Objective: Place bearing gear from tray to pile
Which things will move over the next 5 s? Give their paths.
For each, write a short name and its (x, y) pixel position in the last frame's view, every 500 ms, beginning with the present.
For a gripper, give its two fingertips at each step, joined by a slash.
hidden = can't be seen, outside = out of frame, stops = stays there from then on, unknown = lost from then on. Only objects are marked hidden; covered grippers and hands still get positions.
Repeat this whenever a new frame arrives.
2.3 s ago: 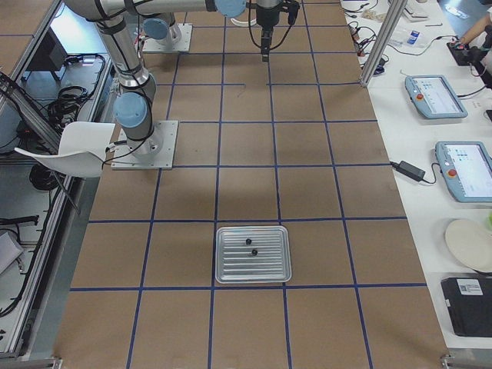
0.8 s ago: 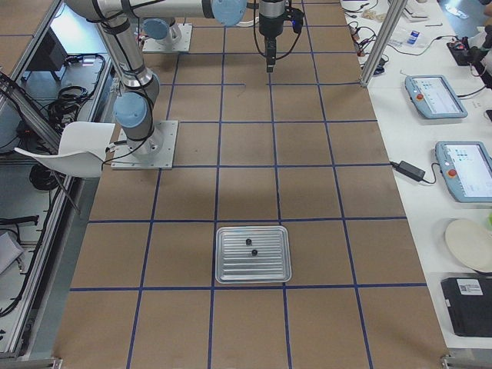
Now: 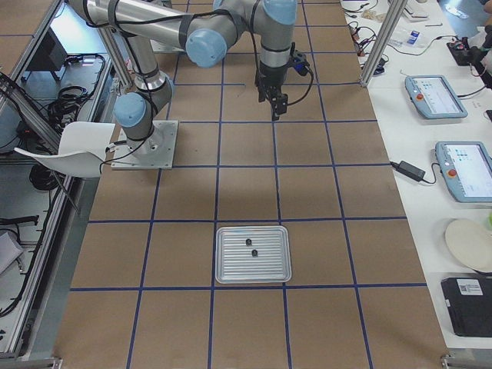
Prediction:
small black bearing gear: (254, 252) (254, 252) (254, 252) (254, 252) (254, 252) (254, 252) (254, 252) (254, 252) (256, 242) (259, 224) (262, 207)
robot's right gripper: (262, 112)/(275, 130) (262, 182)/(282, 200) (248, 226)/(270, 242) (246, 243)/(270, 252) (248, 248)/(272, 251) (246, 249)/(270, 251) (247, 250)/(269, 253) (249, 252)/(265, 254) (253, 254)/(260, 255) (253, 249)/(260, 251) (256, 210)/(261, 214)

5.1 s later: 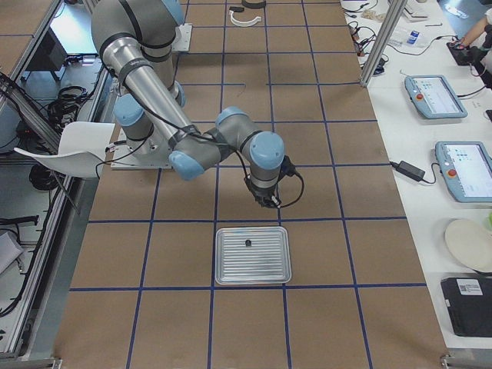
small black bearing gear: (263, 204) (272, 148) (280, 95) (272, 78) (269, 80) hidden hidden hidden hidden (268, 81) (268, 81)
robot's left gripper: outside outside outside outside outside outside/(260, 3) (269, 10)/(269, 20) (273, 40)/(272, 51) (271, 61)/(269, 71) (270, 69)/(268, 79) (269, 73)/(267, 82)
robot's right gripper: (259, 200)/(264, 205) (275, 131)/(278, 135) (280, 89)/(281, 94) (272, 74)/(272, 78) (267, 75)/(267, 81) (272, 69)/(272, 82) (282, 81)/(285, 95) (285, 110)/(291, 126) (277, 155)/(286, 174) (255, 201)/(269, 220) (245, 228)/(259, 246)

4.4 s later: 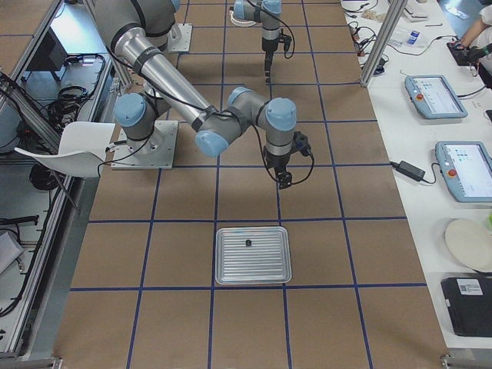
small black bearing gear: (268, 81) (268, 81) (268, 81) (268, 80) (270, 75) (273, 62) (278, 33) (281, 15) hidden hidden hidden
small black bearing gear: (248, 241) hidden hidden hidden hidden (257, 224) (270, 177) (278, 130) (275, 95) (268, 89) (263, 86)
robot's left gripper: (270, 68)/(268, 78) (269, 72)/(267, 82) (269, 74)/(268, 82) (269, 78)/(268, 82) (269, 76)/(269, 79) (276, 61)/(276, 64) (283, 27)/(283, 29) (277, 6)/(277, 8) (266, 2)/(266, 4) (258, 10)/(258, 12) (252, 14)/(252, 16)
robot's right gripper: (259, 192)/(273, 211) (245, 225)/(260, 243) (243, 233)/(256, 250) (244, 237)/(253, 249) (246, 242)/(249, 247) (259, 222)/(263, 227) (276, 170)/(278, 174) (278, 124)/(279, 128) (275, 86)/(276, 90) (264, 80)/(264, 83) (265, 74)/(265, 83)

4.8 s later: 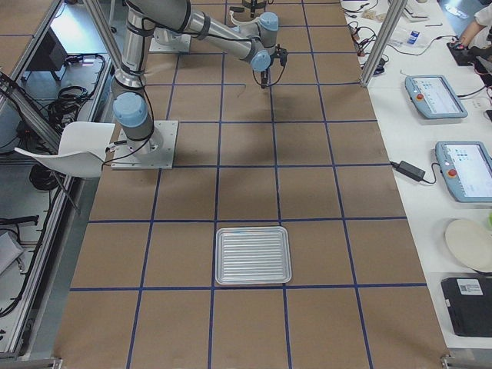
robot's left gripper: (254, 14)/(253, 16) (251, 14)/(251, 16) (253, 7)/(252, 14) outside/(262, 4) outside/(275, 7) (276, 20)/(275, 30) (273, 46)/(270, 56) (269, 67)/(264, 77) (268, 77)/(263, 87) (267, 83)/(263, 90) (266, 85)/(264, 88)
robot's right gripper: (263, 80)/(263, 85) (270, 55)/(269, 68) (271, 30)/(270, 44) (266, 32)/(266, 45) (268, 35)/(268, 49) (273, 41)/(272, 56) stops

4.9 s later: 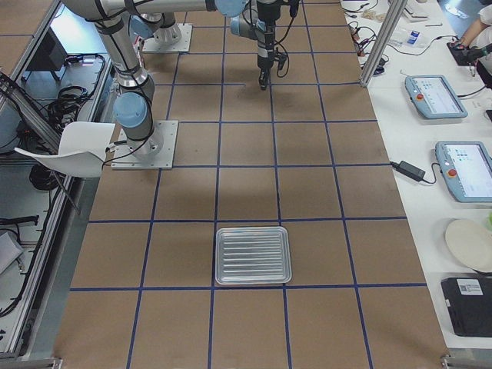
small black bearing gear: (263, 86) (269, 68) (276, 51) hidden hidden hidden hidden hidden hidden hidden hidden
robot's left gripper: (266, 85)/(264, 88) (268, 80)/(266, 83) (276, 59)/(276, 61) (280, 27)/(280, 29) (274, 3)/(273, 5) outside (262, 5)/(261, 7) (259, 11)/(258, 13) (258, 12)/(257, 14) (253, 12)/(252, 14) (250, 15)/(249, 16)

